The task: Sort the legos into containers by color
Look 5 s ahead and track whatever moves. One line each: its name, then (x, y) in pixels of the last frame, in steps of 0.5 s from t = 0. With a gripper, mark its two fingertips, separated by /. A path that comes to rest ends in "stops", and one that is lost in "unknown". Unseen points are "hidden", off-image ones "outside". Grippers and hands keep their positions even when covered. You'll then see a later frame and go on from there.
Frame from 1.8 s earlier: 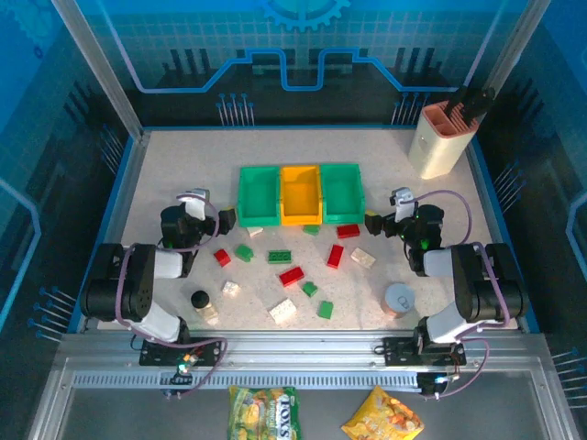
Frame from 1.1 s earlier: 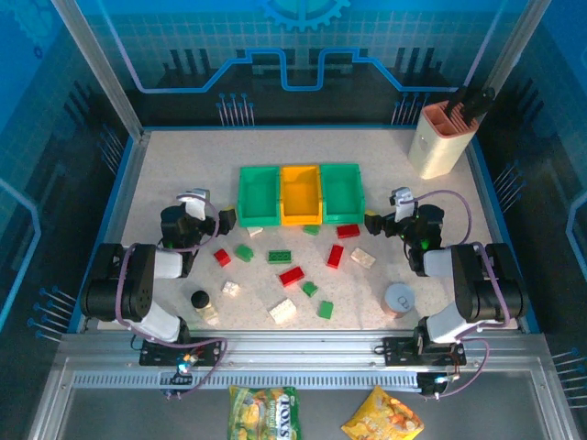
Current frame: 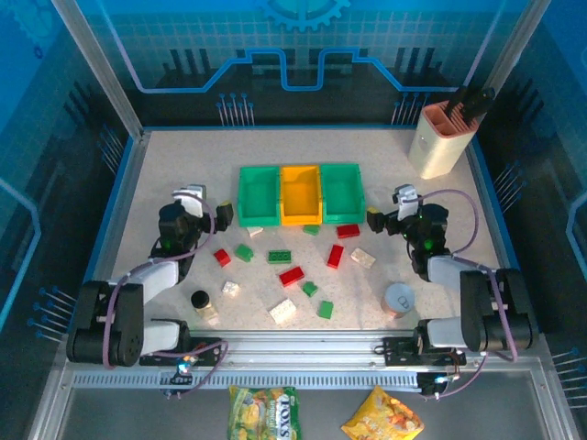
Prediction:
long red lego brick: (348, 231) (348, 231) hidden hidden hidden hidden hidden hidden hidden hidden (338, 207)
robot's left gripper: (197, 199)/(227, 202) (191, 204)/(221, 200) (186, 203)/(218, 196) (191, 209)/(222, 208) stops
robot's right gripper: (371, 208)/(399, 197) (362, 210)/(391, 201) (349, 226)/(377, 221) (338, 235)/(367, 232) (337, 237)/(363, 235) (338, 234)/(359, 232) (340, 236)/(359, 234) (339, 224)/(359, 222) (329, 197)/(349, 196) (330, 193)/(350, 192) (331, 192)/(353, 191)

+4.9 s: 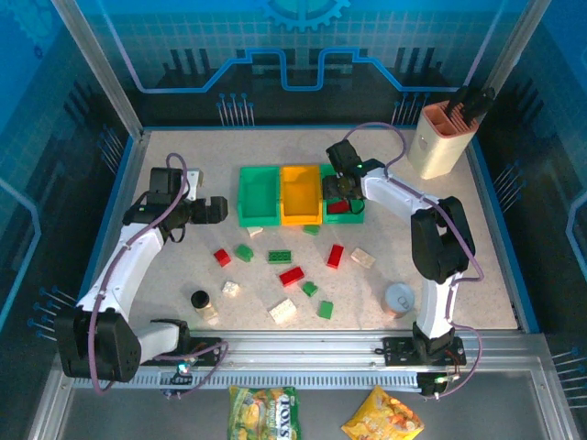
yellow plastic bin: (301, 195) (301, 195) (301, 195) (301, 195) (300, 194) (298, 189) (297, 185) stops
green plastic bin: (342, 193) (342, 193) (342, 193) (342, 193) (342, 192) (340, 187) (338, 183) stops
robot's right gripper: (331, 192)/(353, 191) (333, 190)/(355, 190) (323, 211)/(343, 212) (292, 228)/(324, 226) (286, 227)/(317, 224) (287, 217)/(318, 217) (282, 206)/(313, 208) (287, 209)/(315, 210) (301, 222)/(322, 223) (303, 225)/(321, 226) (306, 225)/(319, 226)

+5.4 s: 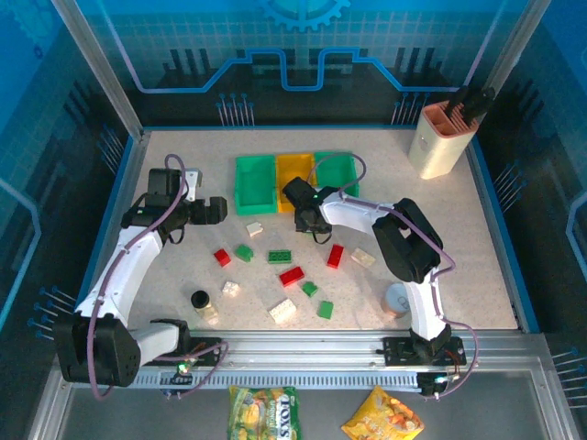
small green lego brick: (311, 226) hidden hidden hidden (294, 191) stops
robot's left gripper: (189, 207)/(221, 207) (189, 207)/(221, 207) (189, 206)/(221, 206) (189, 206)/(221, 206) (197, 212)/(228, 212) (207, 215)/(234, 211) (234, 220)/(257, 221) (250, 220)/(269, 224) (247, 222)/(267, 225) (249, 224)/(269, 226) (254, 231)/(269, 233)
robot's right gripper: (305, 225)/(318, 226) (298, 212)/(312, 212) (289, 190)/(302, 188) (287, 182)/(301, 180) (285, 181)/(302, 178) (292, 177)/(309, 174) (312, 192)/(331, 189) (325, 197)/(344, 195) (328, 199)/(347, 197) stops

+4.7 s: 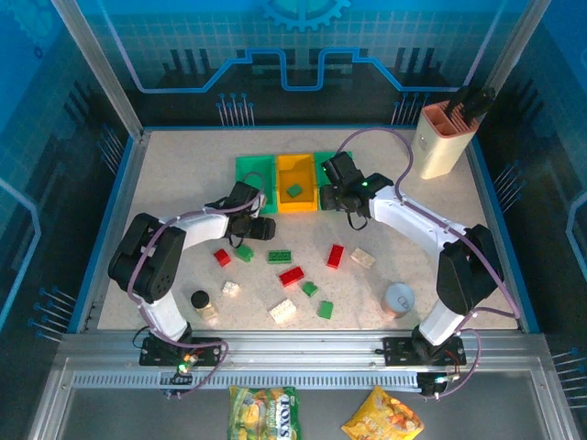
robot's left gripper: (252, 228)/(270, 231) (254, 231)/(266, 234) (255, 232)/(264, 234) (252, 228)/(261, 230) (257, 203)/(266, 204) (249, 188)/(258, 189) (250, 185)/(261, 185) (248, 184)/(261, 184) (241, 197)/(254, 196) (226, 227)/(240, 224) (212, 247)/(228, 242)
robot's right gripper: (328, 198)/(348, 197) (329, 201)/(349, 199) (329, 201)/(349, 199) (330, 201)/(349, 200) (331, 201)/(350, 199) (334, 201)/(354, 200) (338, 203)/(358, 202) (341, 202)/(361, 201) (338, 208)/(358, 206) (339, 215)/(358, 213) (340, 216)/(360, 213)

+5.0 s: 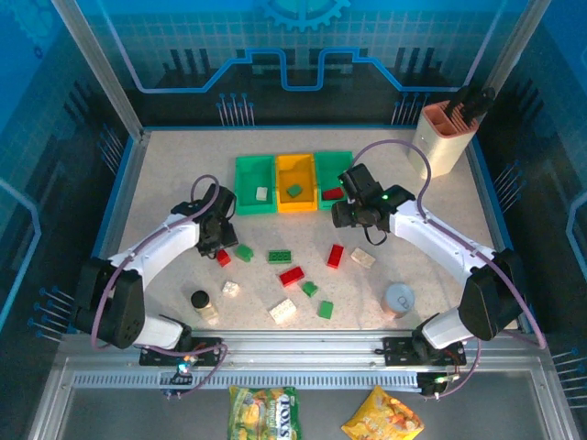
small red lego brick: (222, 258) (222, 258) (222, 258) (226, 249) (248, 222) (273, 202) hidden hidden hidden hidden hidden
robot's left gripper: (212, 247)/(229, 242) (209, 257)/(226, 251) (215, 259)/(227, 254) (217, 256)/(227, 253) (238, 223)/(248, 221) (284, 195)/(294, 194) (325, 178)/(334, 179) (326, 175)/(336, 176) (328, 173)/(341, 174) (332, 177)/(345, 178) (323, 191)/(336, 194)
robot's right gripper: (340, 216)/(360, 213) (341, 217)/(360, 215) (341, 218)/(360, 215) (342, 218)/(361, 216) (350, 220)/(369, 218) (370, 227)/(390, 227) (379, 228)/(399, 228) (383, 227)/(404, 228) (387, 226)/(407, 227) (386, 226)/(407, 227) (378, 232)/(397, 232)

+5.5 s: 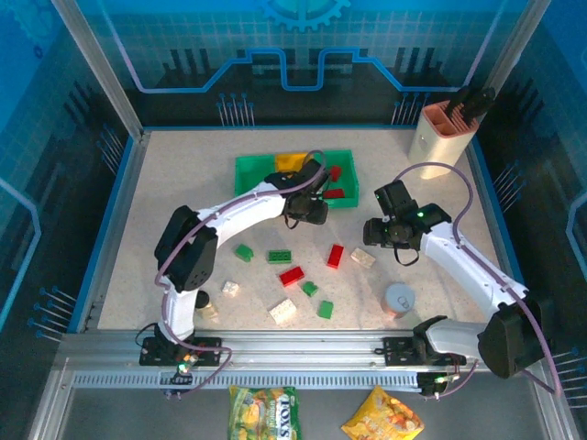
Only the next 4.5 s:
small white lego brick: (231, 289) (231, 289) (231, 289) (232, 289) (233, 289) (233, 290) (234, 286) (239, 262) (246, 226) (249, 201)
robot's left gripper: (305, 213)/(319, 217) (271, 242)/(287, 245) (230, 267)/(248, 267) (217, 287)/(237, 285) (226, 288)/(243, 285) (227, 290)/(240, 287) (228, 289)/(239, 287) (235, 265)/(246, 263) (241, 227)/(251, 226) (247, 195)/(257, 195)

